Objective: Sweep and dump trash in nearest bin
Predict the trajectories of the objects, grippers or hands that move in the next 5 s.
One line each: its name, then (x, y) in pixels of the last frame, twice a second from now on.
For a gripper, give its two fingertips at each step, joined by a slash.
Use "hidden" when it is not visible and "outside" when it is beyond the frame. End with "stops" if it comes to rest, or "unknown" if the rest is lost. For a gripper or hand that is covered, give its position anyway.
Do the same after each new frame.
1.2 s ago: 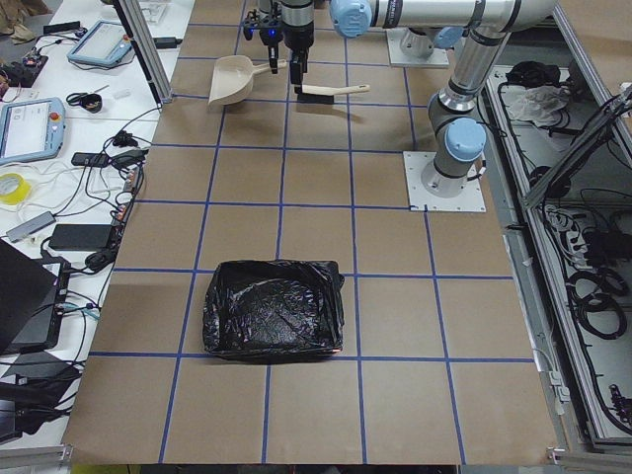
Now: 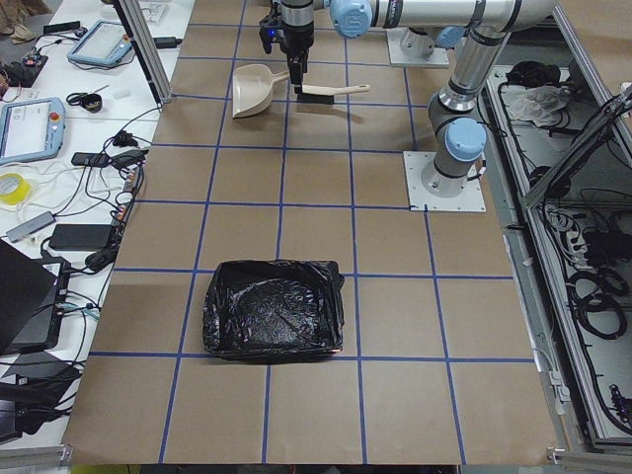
robot's right gripper: (295, 84)/(294, 78) (294, 84)/(293, 78) (293, 84)/(293, 78) (294, 84)/(293, 78) (294, 84)/(294, 78) (292, 86)/(292, 72) (285, 80)/(284, 64) (281, 48)/(281, 33) (287, 27)/(288, 12) (288, 16)/(290, 2) (291, 8)/outside

